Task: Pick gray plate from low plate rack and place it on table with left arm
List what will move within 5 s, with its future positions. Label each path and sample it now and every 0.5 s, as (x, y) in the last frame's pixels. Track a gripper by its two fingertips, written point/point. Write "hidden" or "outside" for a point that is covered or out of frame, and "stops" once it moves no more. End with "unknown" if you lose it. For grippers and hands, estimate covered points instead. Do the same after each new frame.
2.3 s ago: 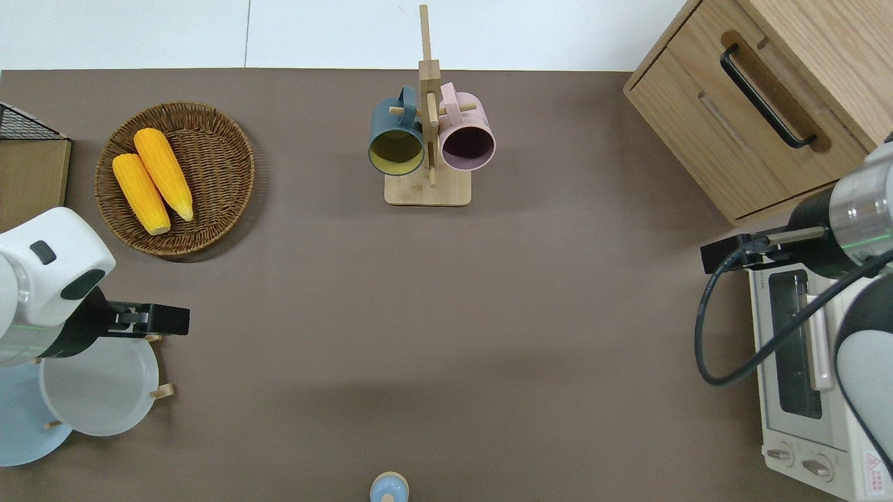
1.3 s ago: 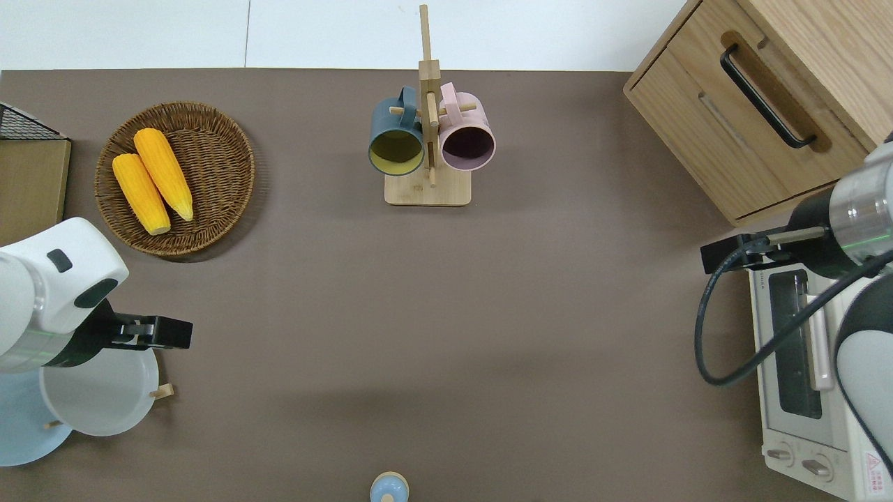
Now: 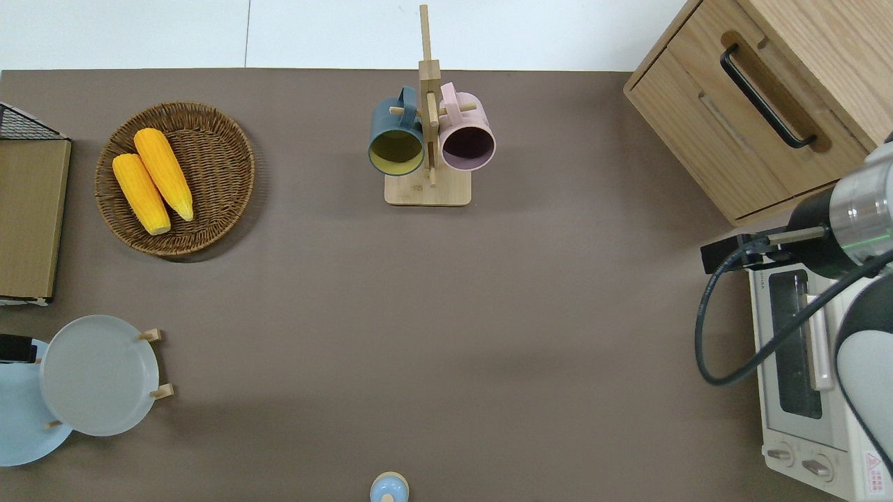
gray plate: (99, 375) (99, 375) (99, 375) (99, 375) (100, 375) (101, 375) (94, 374) (76, 371) (64, 377) (125, 376) (206, 374)
robot's left gripper: (30, 357)/outside (63, 364)/outside (82, 369)/(16, 375) (101, 368)/(38, 373) (99, 369)/(46, 373) (83, 371)/(71, 371) (79, 370)/(75, 370) (61, 364)/(58, 364) (37, 367)/(32, 367) (101, 362)/(96, 362) (191, 361)/(187, 361)

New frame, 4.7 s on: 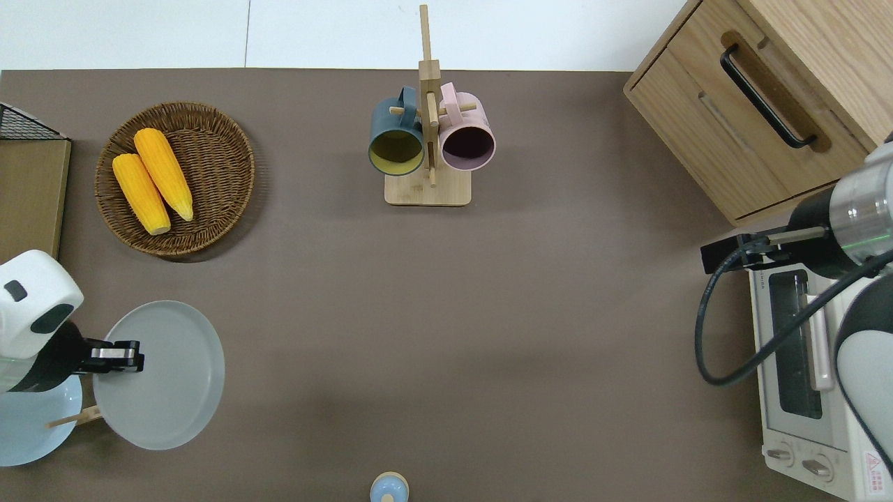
gray plate: (159, 375) (233, 374) (250, 373) (251, 372) (256, 372) (260, 371) (264, 370) (275, 369) stops
robot's left gripper: (140, 364)/(136, 365) (214, 363)/(211, 363) (231, 362)/(228, 362) (233, 361)/(230, 360) (243, 363)/(241, 363) (244, 361)/(242, 361) (255, 360)/(232, 356) (256, 357)/(217, 350) (251, 349)/(211, 344) (224, 350)/(176, 348) (174, 343)/(109, 343)

